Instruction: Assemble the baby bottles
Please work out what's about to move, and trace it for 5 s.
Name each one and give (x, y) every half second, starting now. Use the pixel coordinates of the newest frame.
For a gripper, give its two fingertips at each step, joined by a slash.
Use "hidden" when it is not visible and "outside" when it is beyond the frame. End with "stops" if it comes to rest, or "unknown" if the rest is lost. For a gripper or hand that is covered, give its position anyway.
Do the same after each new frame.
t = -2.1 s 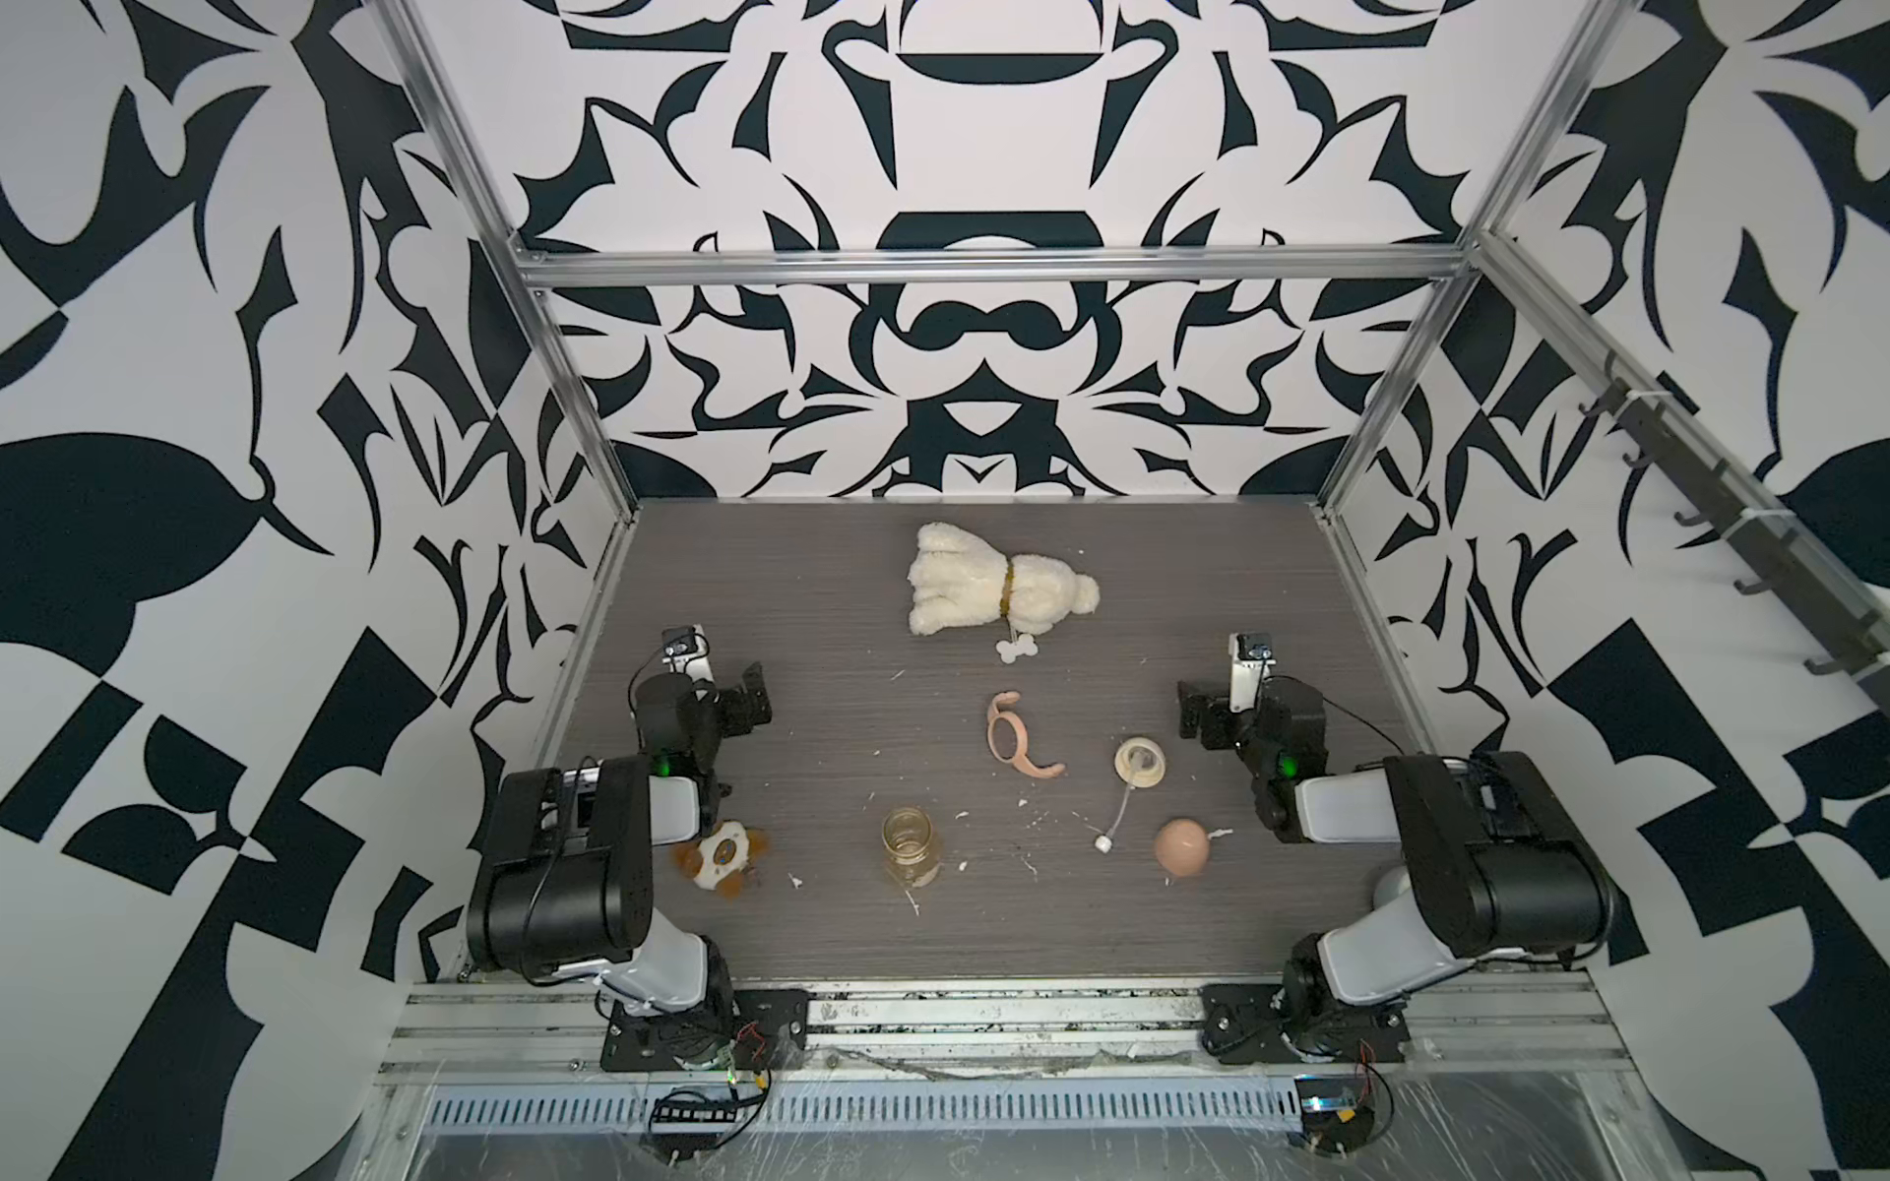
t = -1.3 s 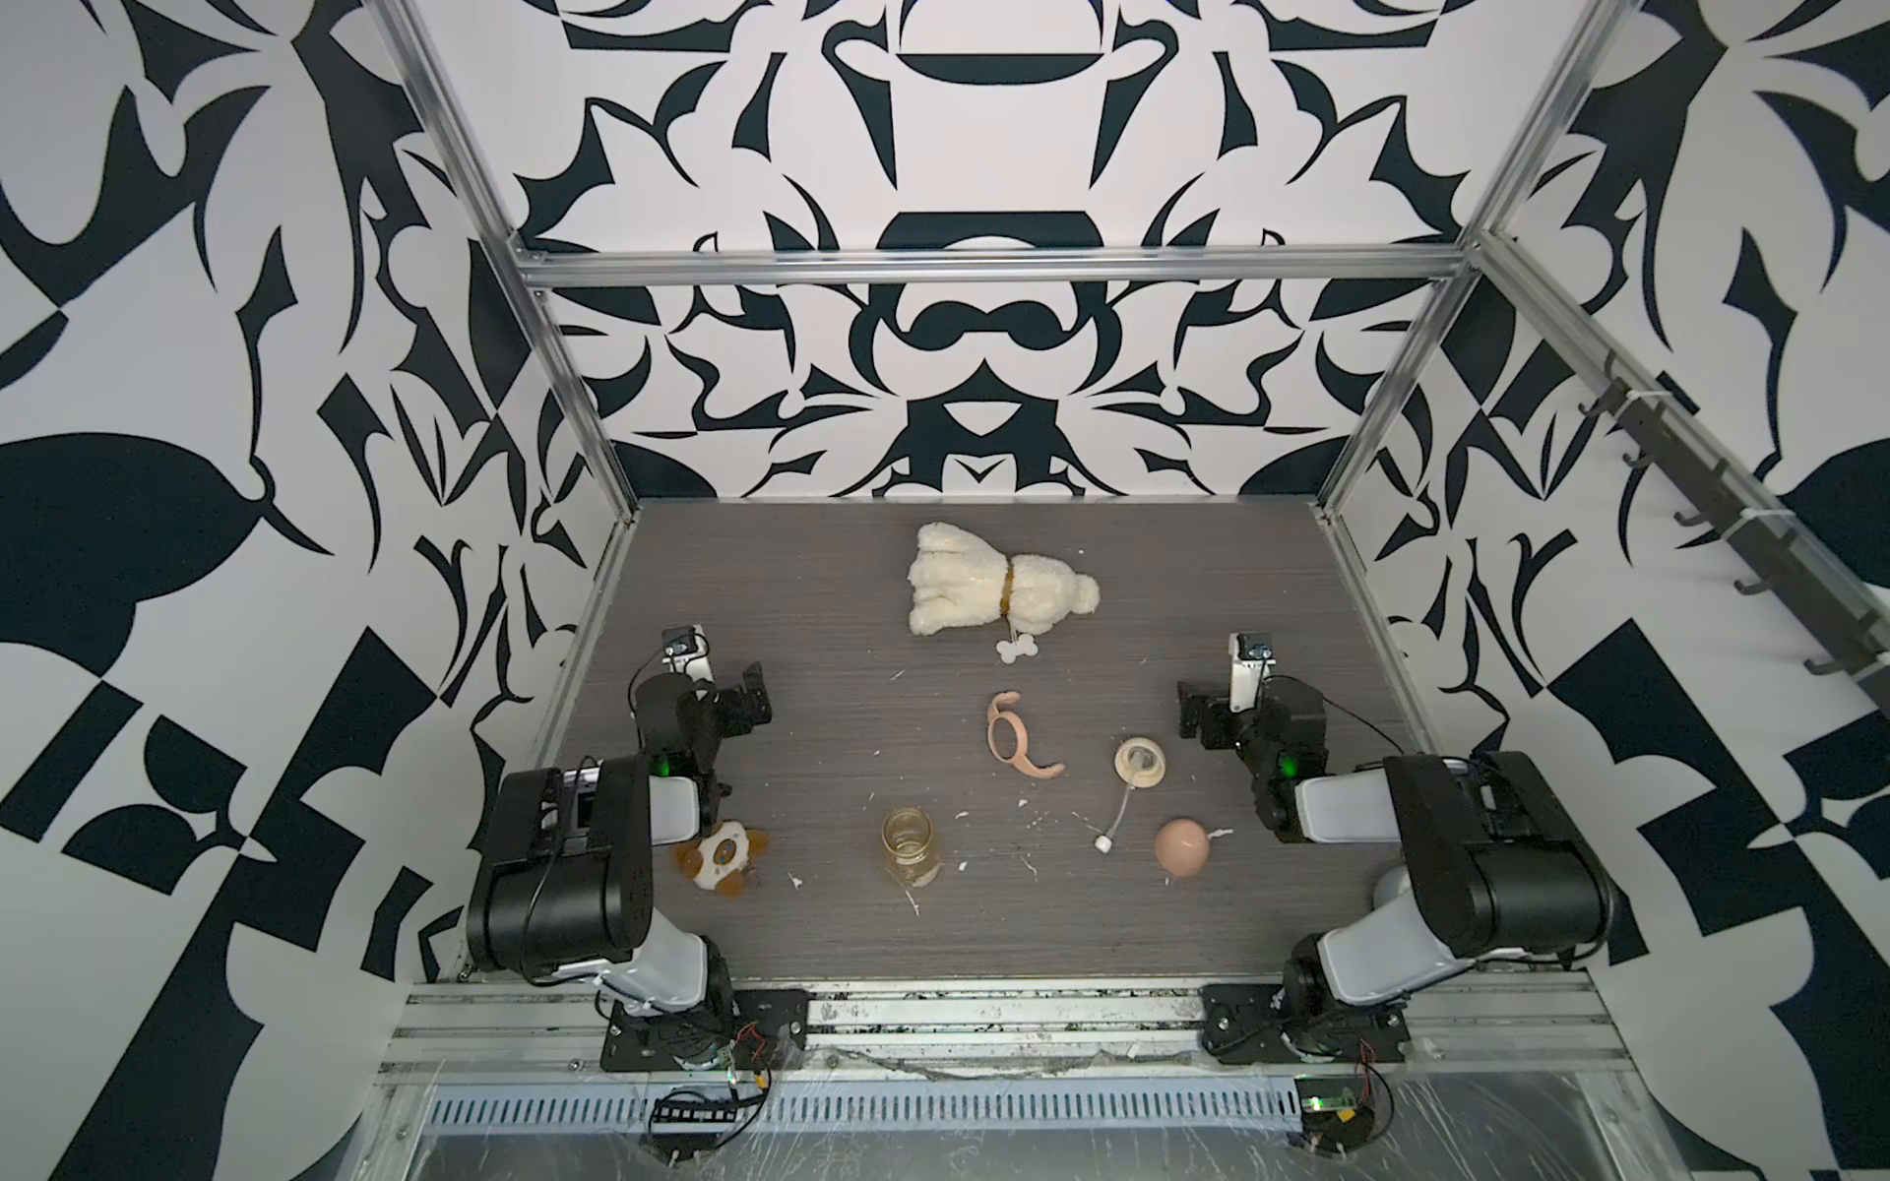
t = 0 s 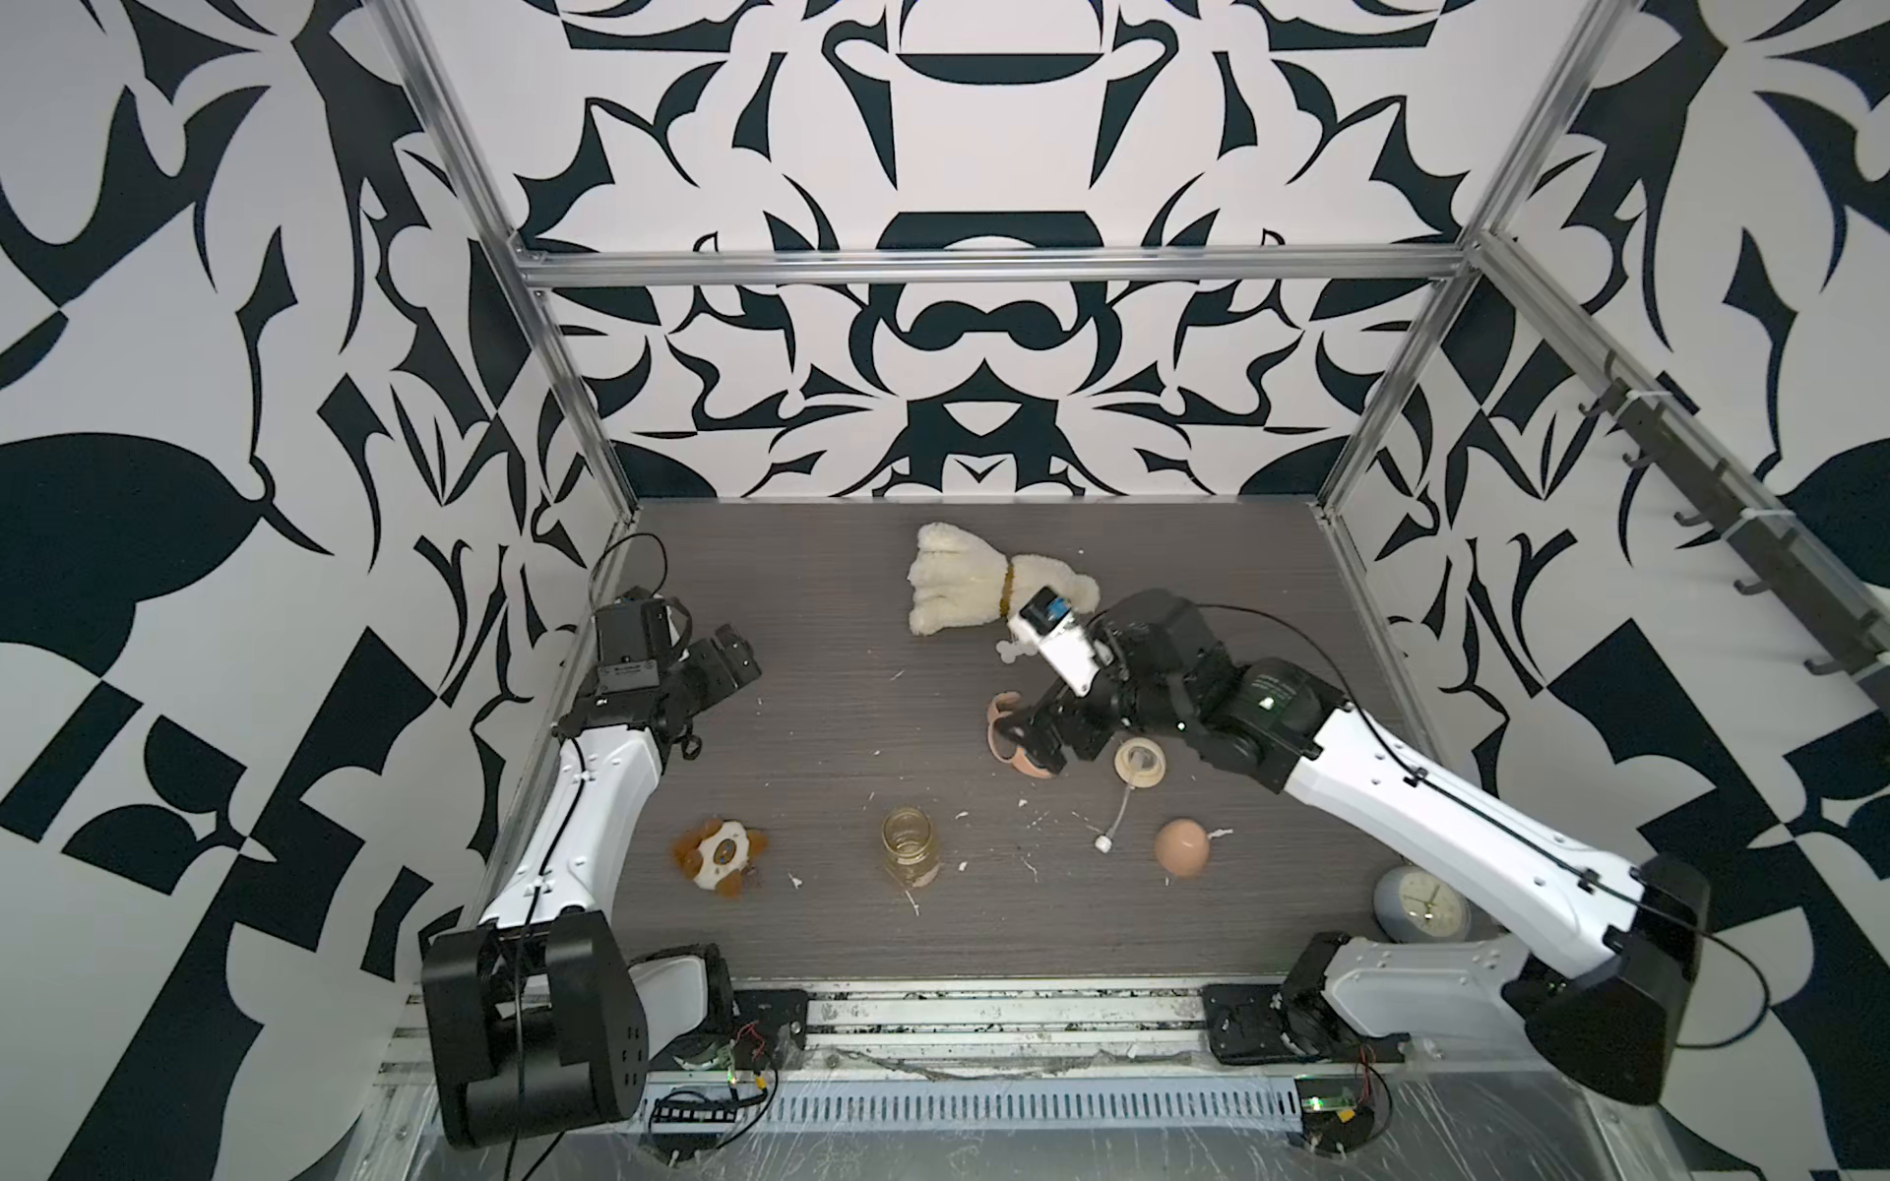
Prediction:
clear baby bottle body: (910, 844) (910, 844) (910, 844) (911, 843) (932, 811) (985, 705) (978, 672) (978, 660) stops
robot's left gripper: (684, 687)/(747, 649) (677, 737)/(740, 692) (664, 733)/(726, 685) (667, 737)/(729, 690) (668, 737)/(731, 692) (778, 605)/(849, 610) (900, 648)/(945, 728) (919, 654)/(968, 732) (934, 631)/(984, 702) (946, 639)/(983, 694) (935, 648)/(974, 700)
robot's right gripper: (1003, 723)/(1053, 665) (912, 838)/(945, 764) (893, 842)/(925, 769) (894, 850)/(918, 784) (900, 840)/(914, 795) (987, 683)/(1013, 660) (983, 660)/(994, 647) (982, 642)/(984, 631) (983, 643)/(985, 632) (982, 640)/(985, 630) (989, 631)/(1003, 610)

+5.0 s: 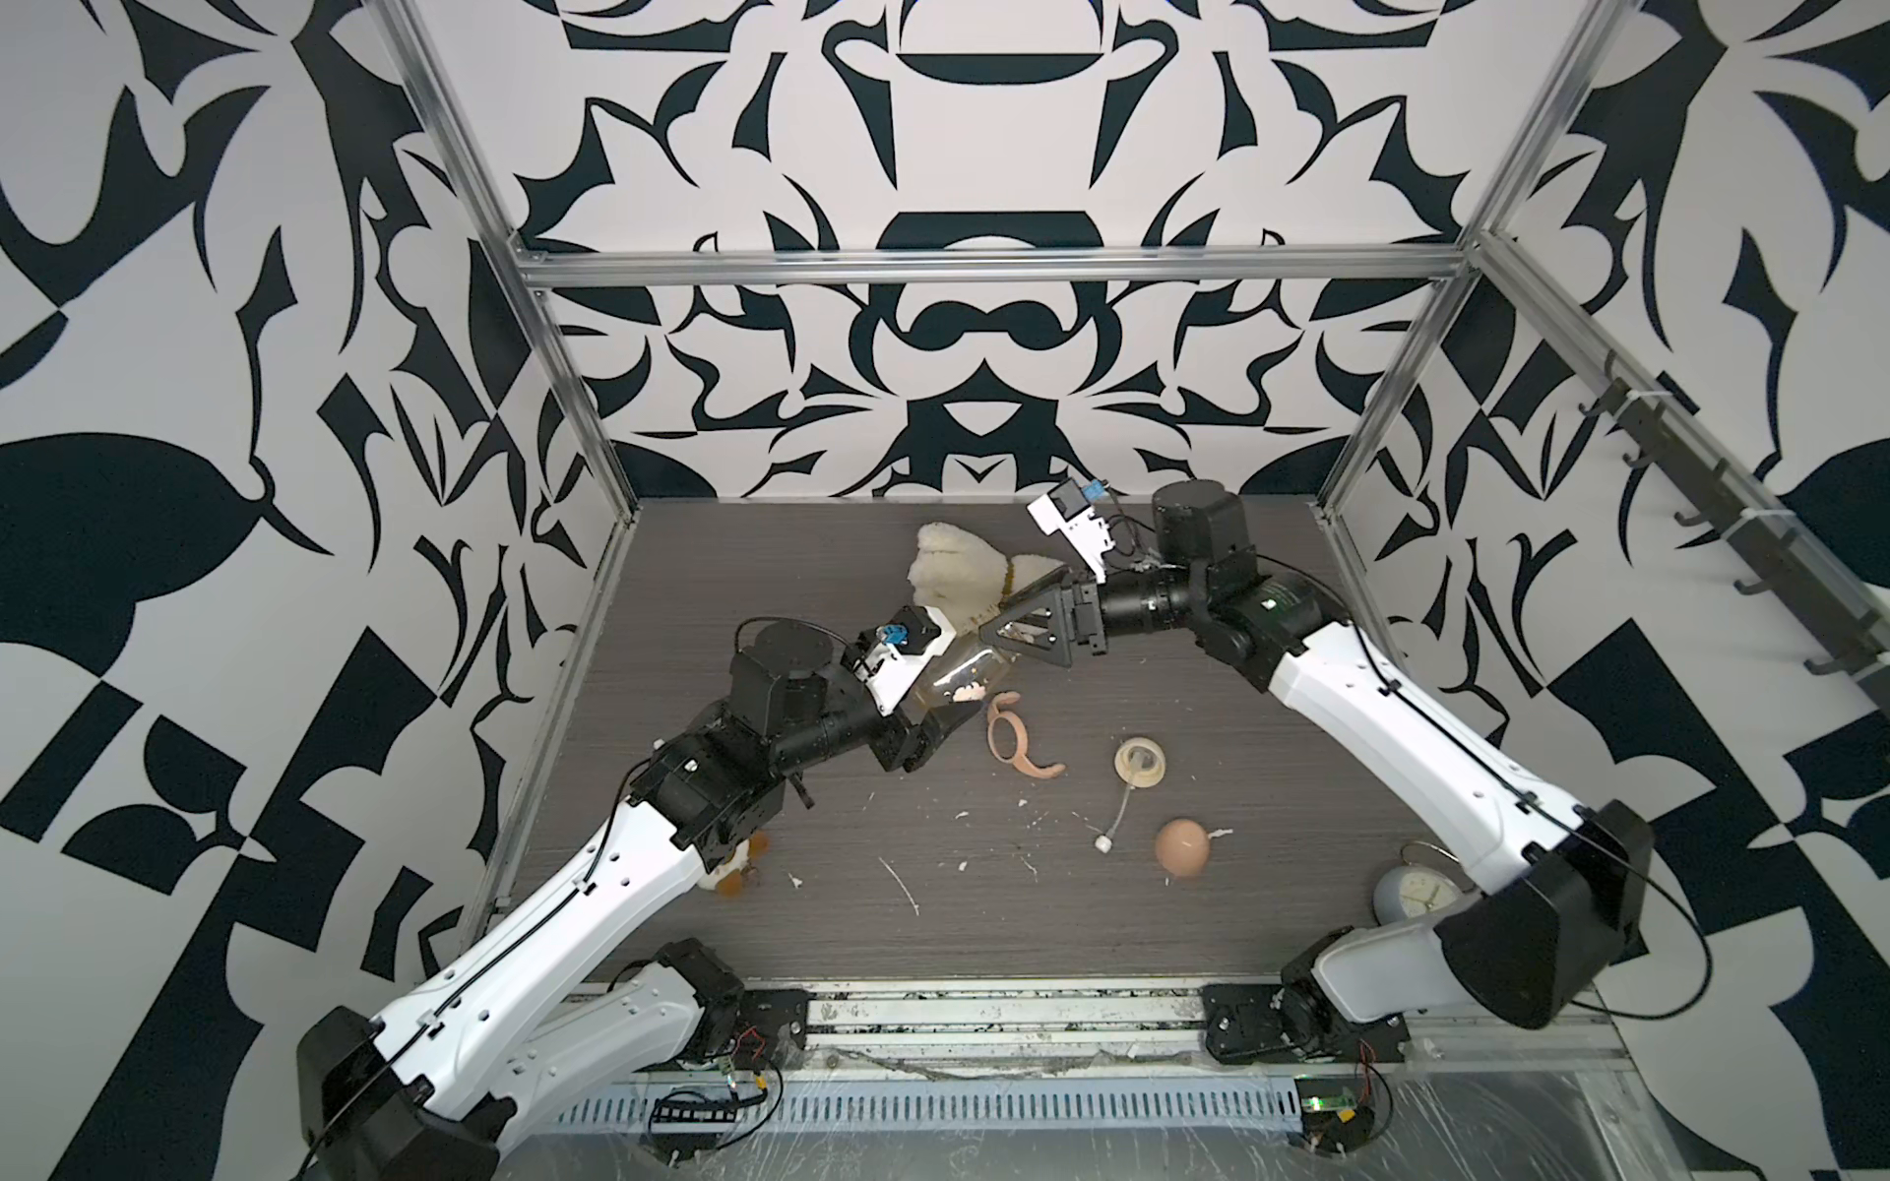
clear baby bottle body: (974, 655) (905, 650) (886, 644) (859, 629) (854, 620) (847, 623) (854, 626) (871, 632) (891, 595) (896, 568) (900, 543)
pink bottle handle ring: (1016, 738) (1016, 738) (1016, 738) (1016, 738) (1016, 738) (1034, 735) (1025, 640) (995, 508) (966, 488) (948, 495) (932, 508)
robot's left gripper: (935, 648)/(974, 700) (879, 641)/(921, 686) (861, 643)/(907, 683) (840, 635)/(888, 667) (830, 627)/(880, 658) (824, 630)/(873, 659) (830, 632)/(877, 665) (848, 634)/(891, 673) (867, 600)/(907, 638) (872, 568)/(911, 611) (883, 537)/(922, 581)
robot's right gripper: (989, 630)/(1004, 610) (1061, 682)/(1103, 665) (1035, 816)/(1071, 761) (1035, 793)/(1059, 752) (1035, 775)/(1042, 762) (1025, 783)/(1027, 779) (1013, 684)/(1015, 683) (985, 534)/(985, 534) (968, 503)/(967, 503) (959, 512)/(958, 512) (940, 536)/(939, 537)

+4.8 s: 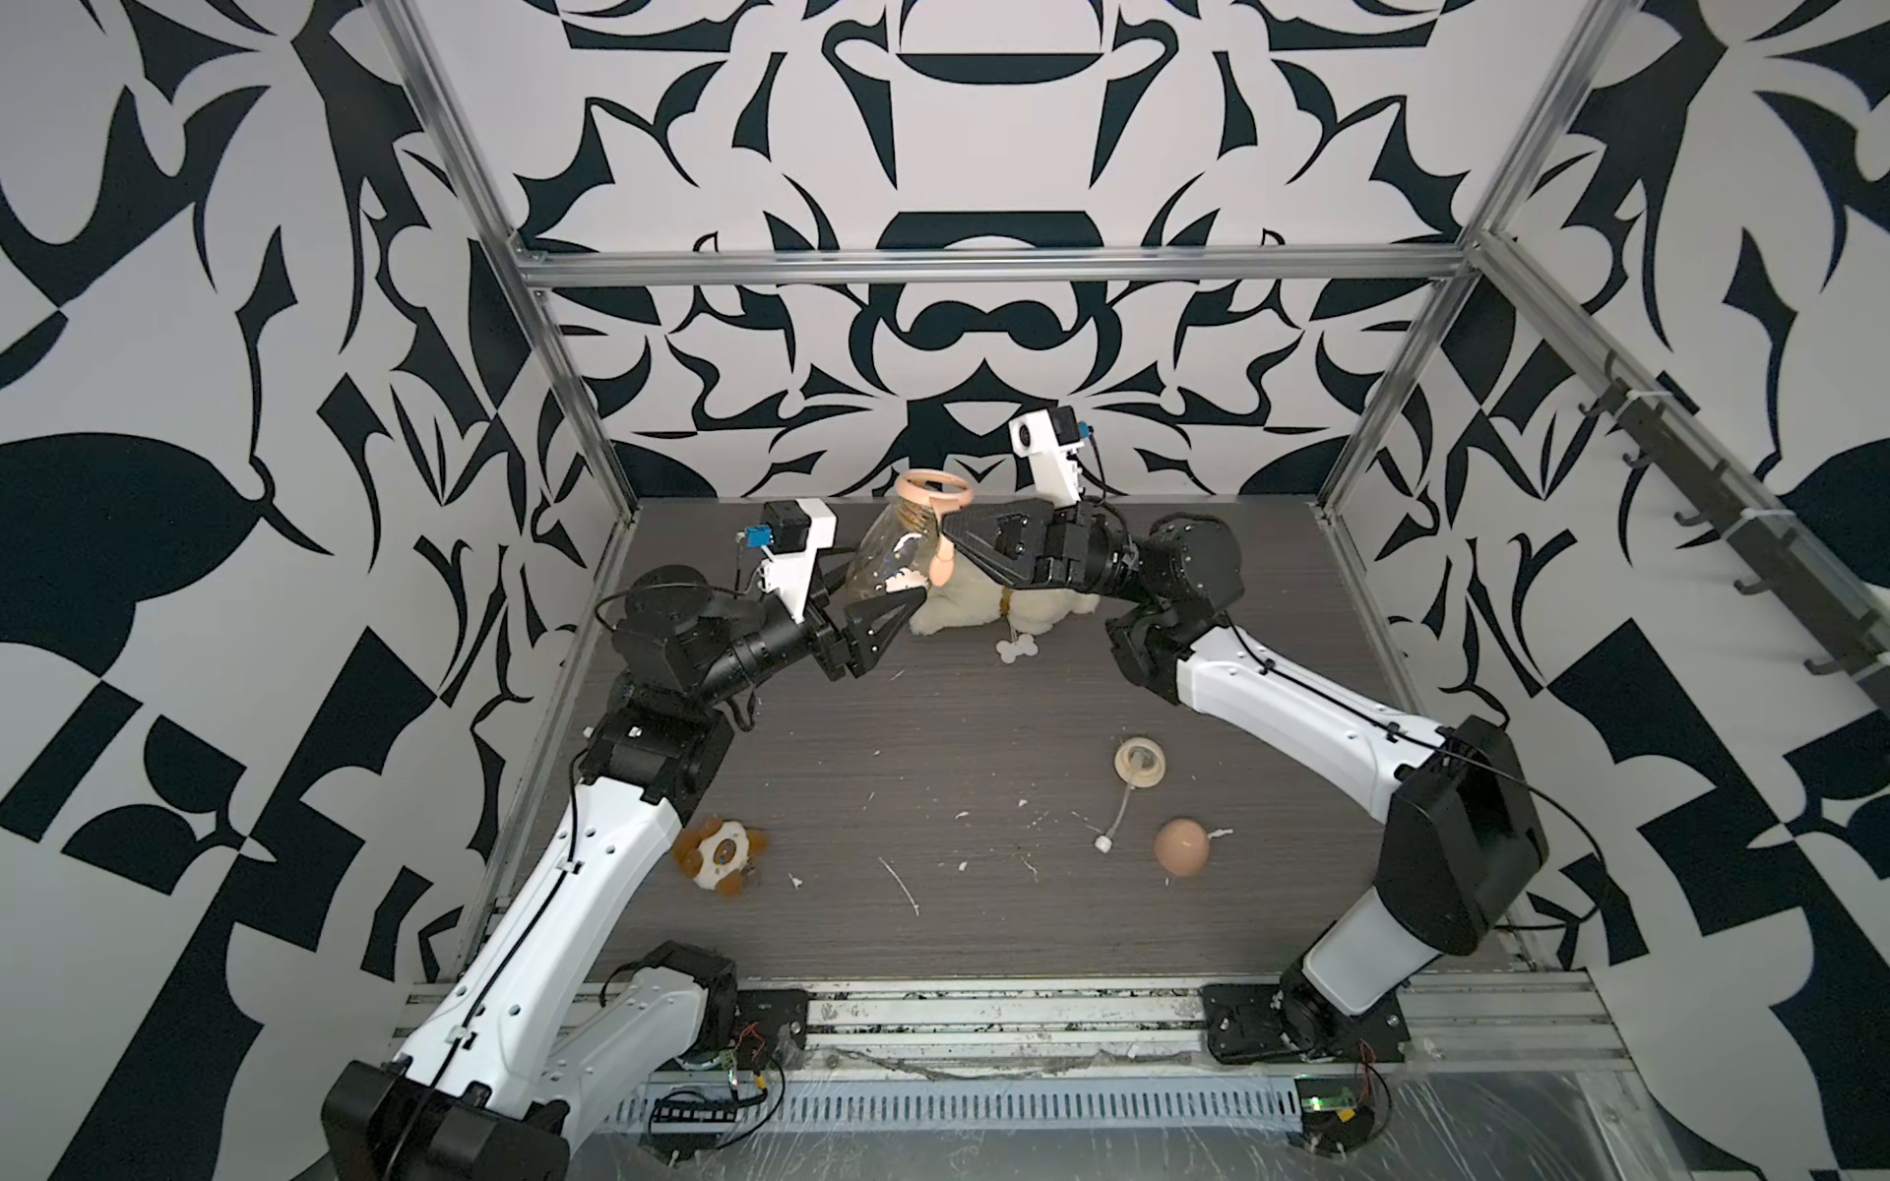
clear baby bottle body: (898, 549) (906, 532) (901, 520) (885, 553) (874, 615) (867, 658) (867, 671) stops
pink bottle handle ring: (933, 508) (929, 508) (918, 508) (901, 541) (889, 603) (884, 645) (886, 656) stops
robot's left gripper: (880, 547)/(919, 591) (886, 531)/(925, 573) (882, 511)/(926, 551) (867, 532)/(913, 579) (855, 616)/(899, 665) (850, 654)/(893, 703) stops
robot's right gripper: (943, 529)/(942, 529) (941, 537)/(940, 538) (942, 552)/(917, 558) (1067, 528)/(1071, 534) (1106, 704)/(1176, 718) (1111, 745)/(1183, 762) (1103, 744)/(1170, 763) (1106, 748)/(1167, 765) (1105, 751)/(1160, 768) stops

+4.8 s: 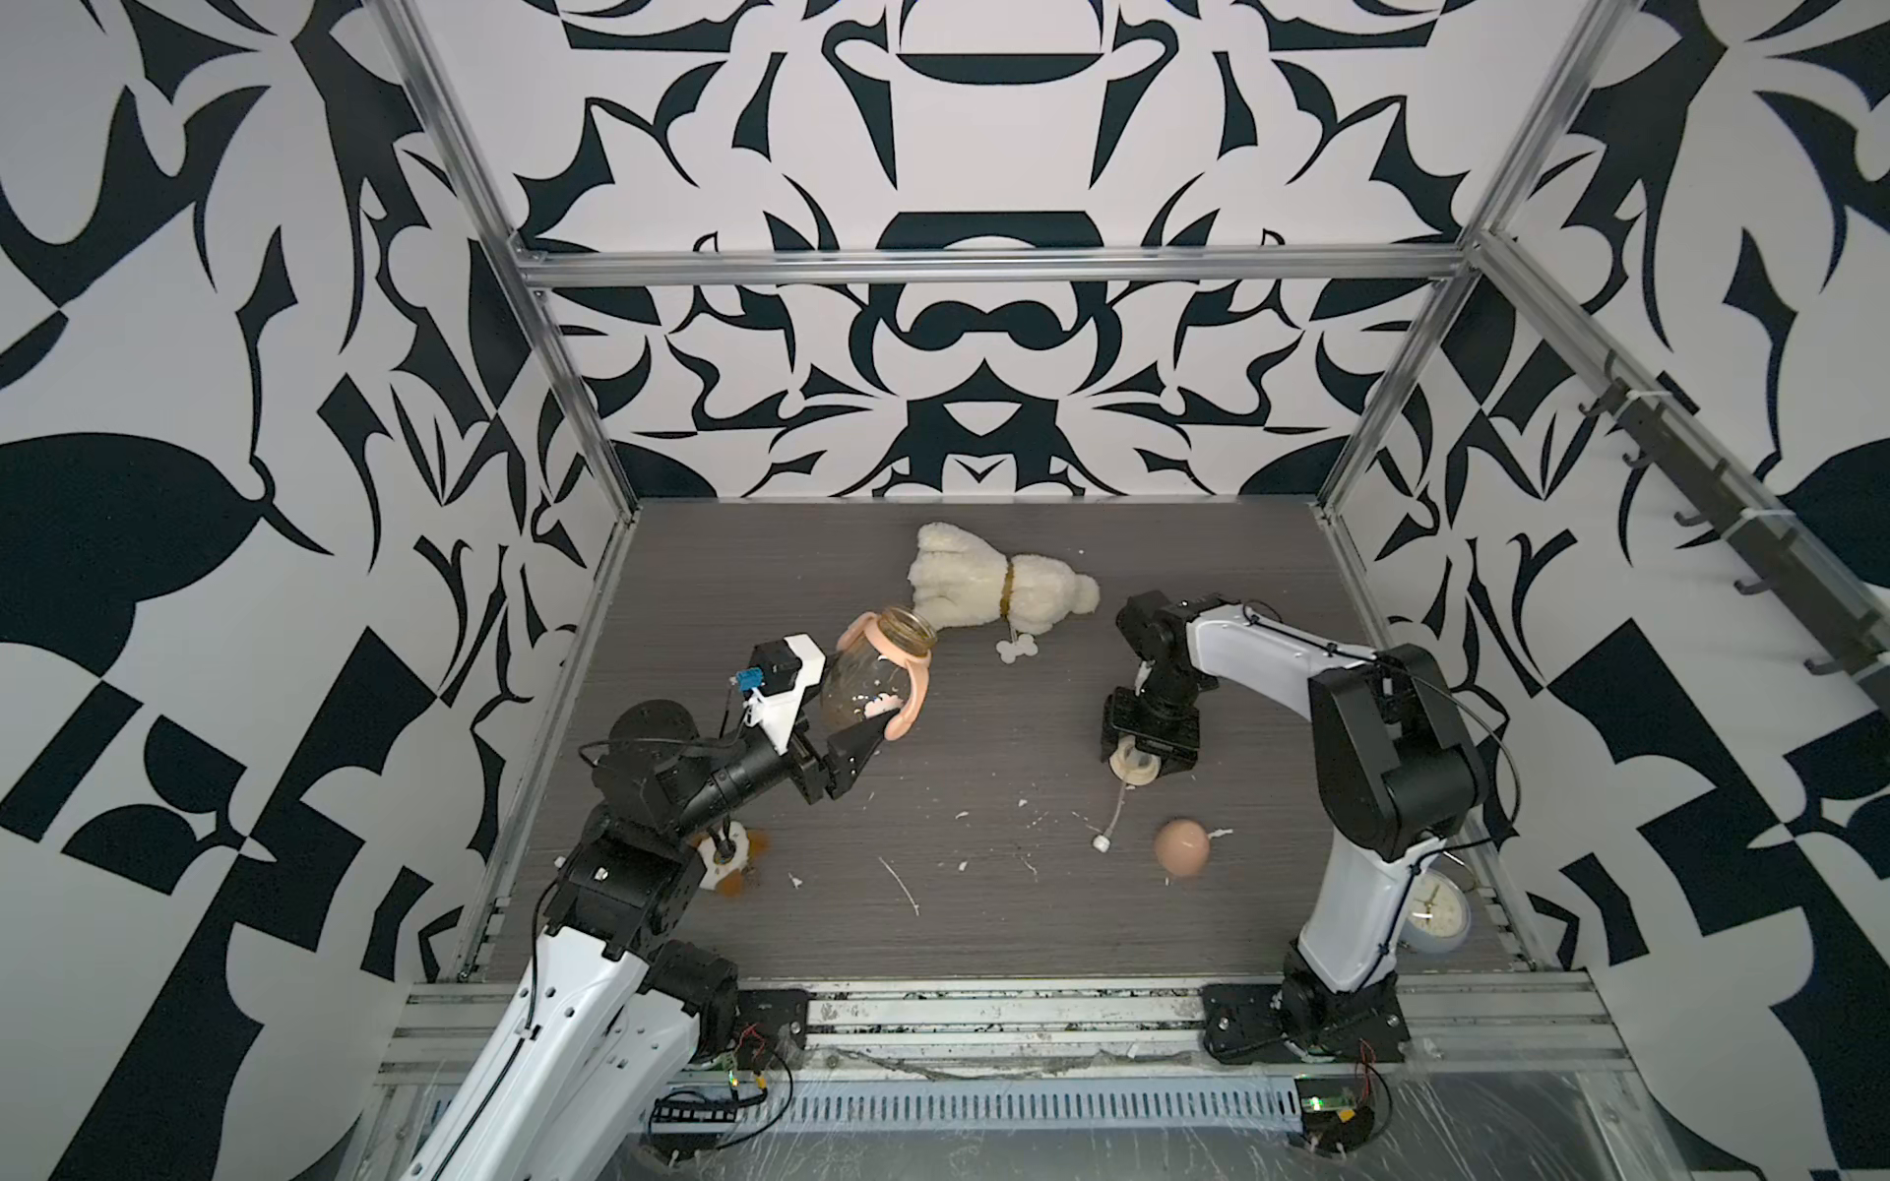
clear baby bottle body: (868, 673) (875, 675) (884, 678) (898, 672) (910, 656) (919, 636) (921, 614) (918, 605) stops
pink bottle handle ring: (889, 658) (895, 661) (905, 663) (919, 657) (929, 641) (936, 621) (936, 600) (936, 593) stops
cream nipple collar with straw: (1131, 771) (1127, 768) (1118, 727) (1094, 622) (1040, 523) (984, 458) (972, 447) (964, 446) (964, 442) (958, 456) (952, 491)
robot's left gripper: (855, 662)/(897, 711) (857, 662)/(899, 712) (868, 666)/(906, 714) (881, 670)/(917, 717) (895, 646)/(930, 696) (899, 625)/(935, 675) (901, 606)/(938, 655) (901, 600)/(938, 649) (902, 601)/(939, 650) (902, 595)/(939, 646) (900, 583)/(939, 634)
robot's right gripper: (1107, 760)/(1154, 774) (1108, 760)/(1147, 772) (1101, 738)/(1139, 748) (1076, 620)/(1109, 618) (1006, 514)/(1039, 497) (958, 450)/(992, 429) (939, 444)/(974, 421) (930, 444)/(964, 421) (929, 431)/(964, 408) (919, 449)/(954, 428) (927, 489)/(962, 468)

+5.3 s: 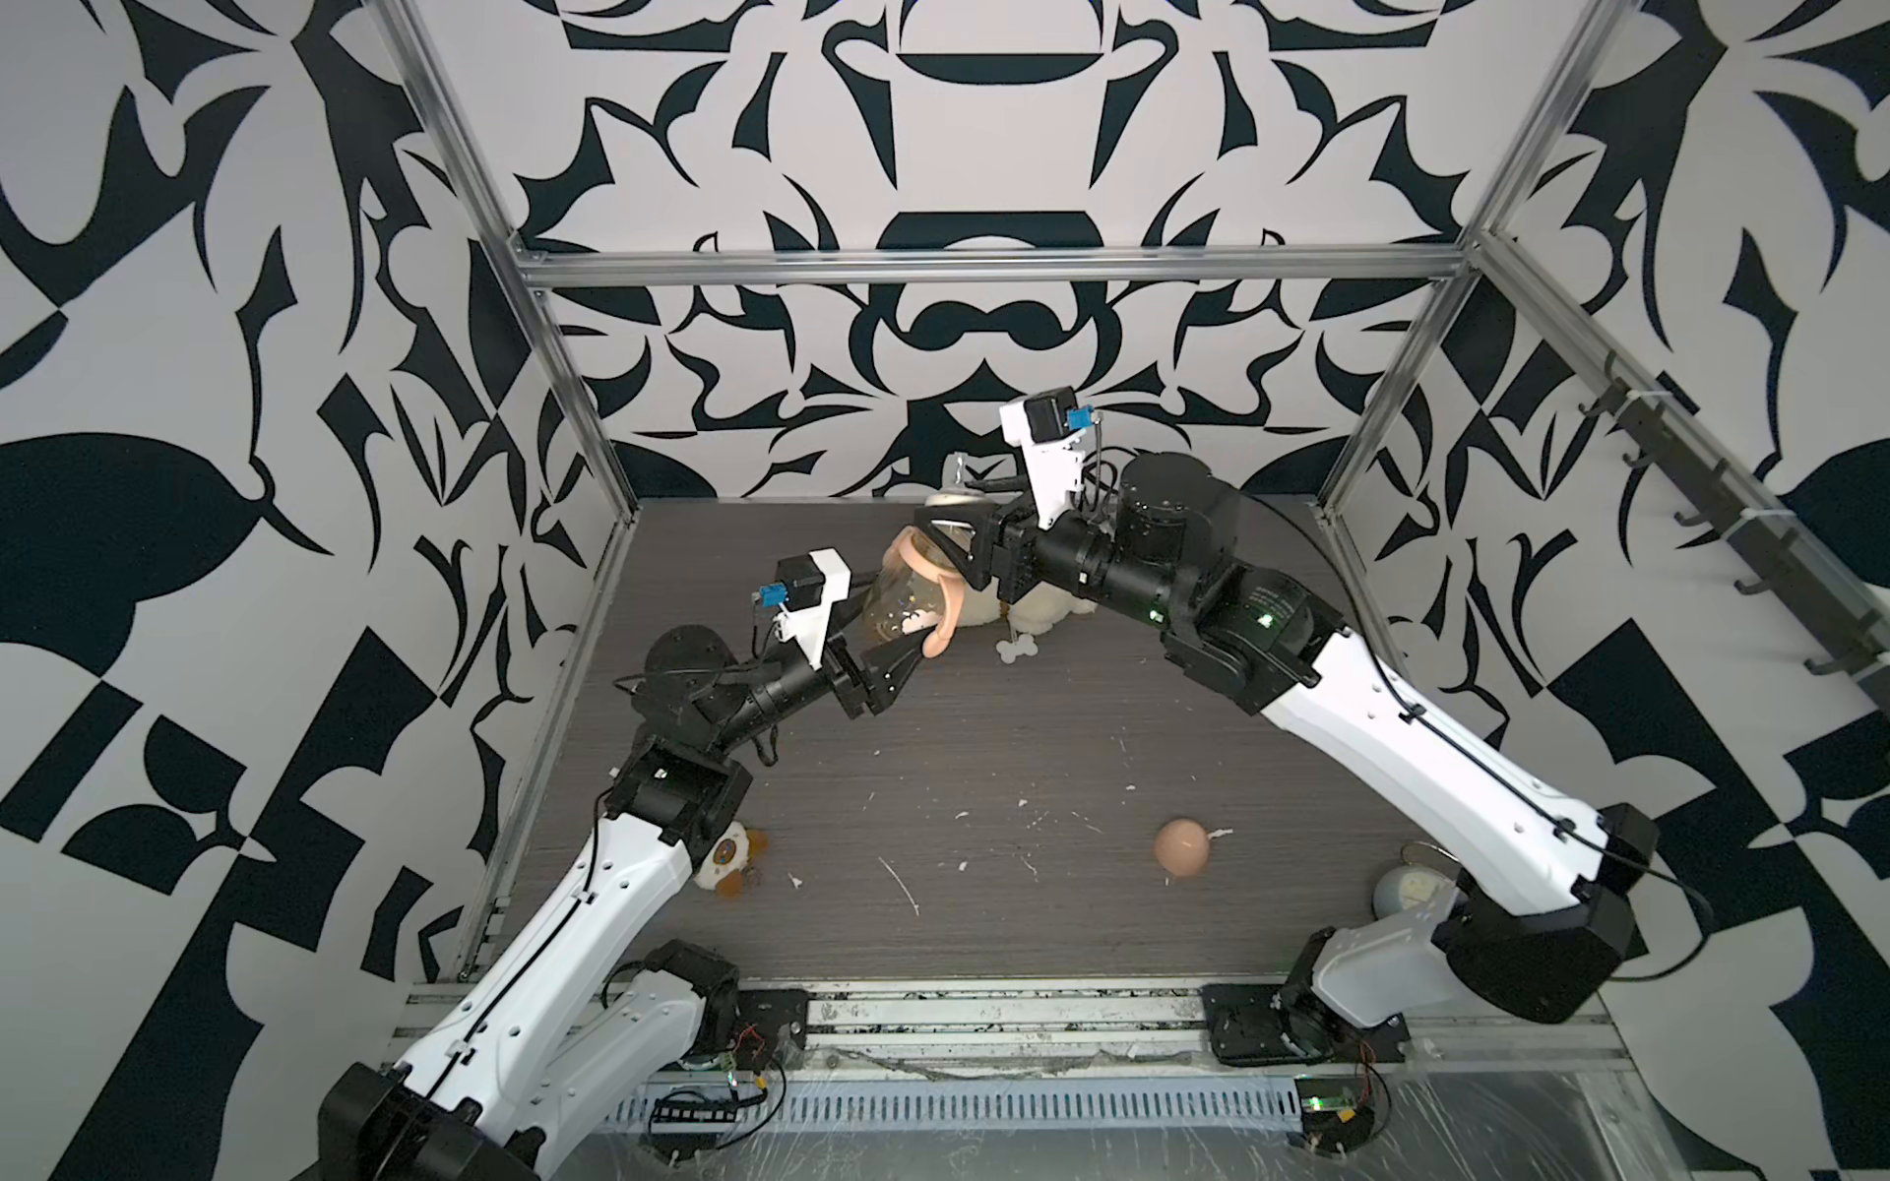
clear baby bottle body: (910, 590) (907, 588) (907, 590) (907, 593) (908, 596) (911, 605) (914, 612) (916, 610) (919, 628) (924, 654) (935, 603)
pink bottle handle ring: (927, 579) (924, 576) (924, 579) (924, 582) (926, 584) (928, 593) (930, 599) (931, 596) (936, 616) (944, 639) (950, 588)
cream nipple collar with straw: (948, 520) (942, 526) (939, 534) (940, 536) (941, 536) (941, 546) (945, 556) (947, 554) (955, 577) (966, 606) (968, 553)
robot's left gripper: (899, 578)/(938, 629) (896, 577)/(936, 625) (898, 580)/(937, 628) (899, 585)/(937, 633) (898, 586)/(936, 635) (900, 597)/(937, 647) (903, 600)/(939, 654) (897, 593)/(936, 645) (902, 614)/(937, 669) (905, 642)/(935, 703) (916, 586)/(948, 642)
robot's right gripper: (922, 515)/(958, 494) (916, 516)/(950, 496) (909, 525)/(940, 503) (909, 529)/(943, 503) (909, 530)/(944, 504) (897, 551)/(932, 522) (915, 568)/(948, 537) (905, 608)/(958, 557) (1046, 559)/(1093, 514) (1063, 592)/(1086, 562) (1034, 557)/(1052, 524)

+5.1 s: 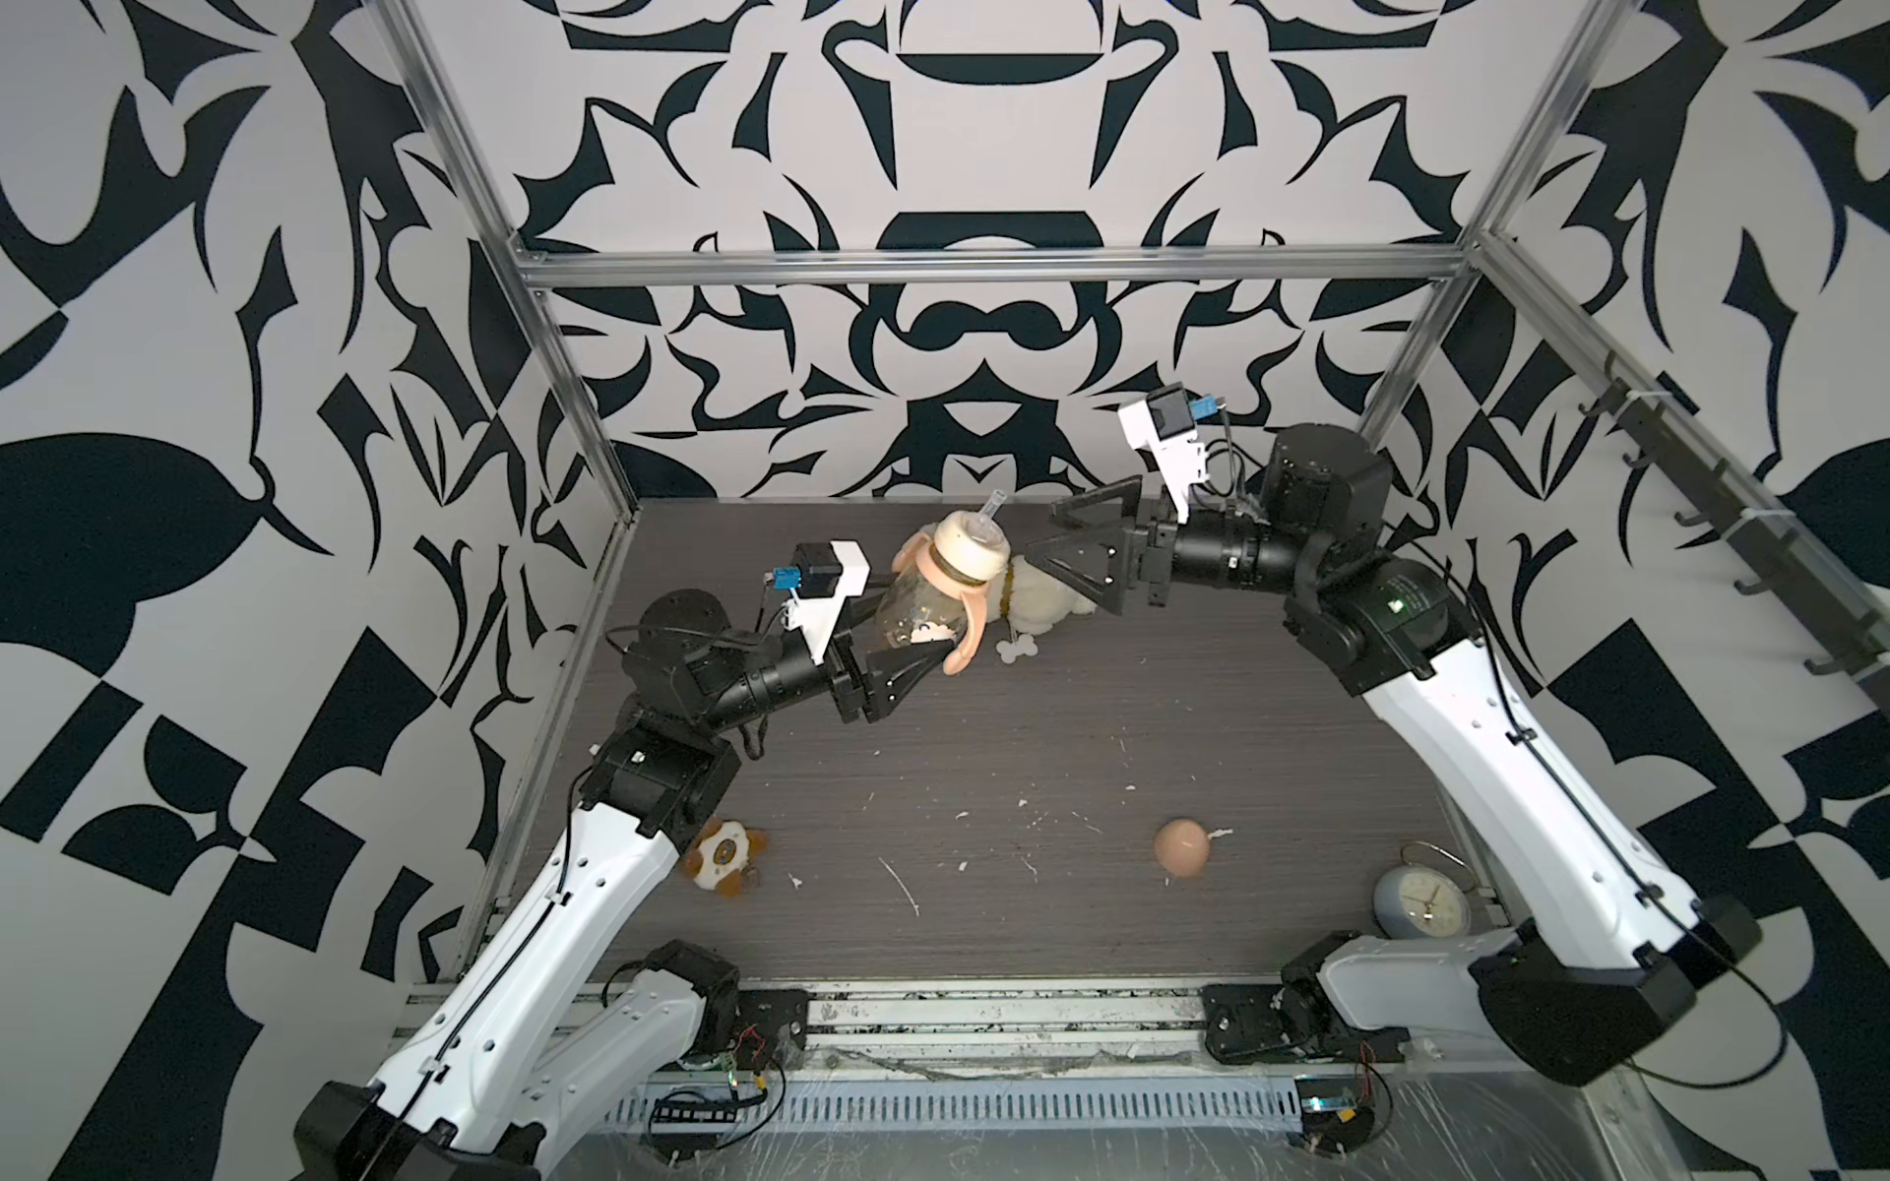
clear baby bottle body: (936, 596) (941, 659) (948, 685) (951, 688) (951, 688) (949, 688) (938, 686) (925, 683) (930, 667) (923, 625) (933, 598)
pink bottle handle ring: (951, 582) (965, 645) (975, 674) (978, 679) (977, 679) (975, 679) (961, 674) (946, 669) (951, 652) (937, 611) (947, 586)
cream nipple collar with straw: (969, 546) (992, 616) (1005, 650) (1007, 655) (1007, 655) (1005, 655) (991, 655) (973, 653) (977, 633) (949, 581) (959, 557)
robot's left gripper: (917, 586)/(949, 644) (930, 649)/(953, 716) (942, 666)/(962, 734) (944, 668)/(963, 736) (945, 669)/(965, 737) (940, 666)/(962, 732) (923, 663)/(951, 726) (903, 650)/(934, 710) (921, 638)/(955, 699) (910, 613)/(949, 664) (931, 602)/(965, 650)
robot's right gripper: (1030, 550)/(1049, 514) (1025, 565)/(1039, 525) (1013, 649)/(1025, 605) (1008, 659)/(1019, 624) (1008, 664)/(1017, 634) (1006, 661)/(1017, 636) (980, 654)/(998, 644) (959, 640)/(984, 650) (939, 603)/(985, 623) (1050, 609)/(1083, 582) (964, 604)/(992, 559)

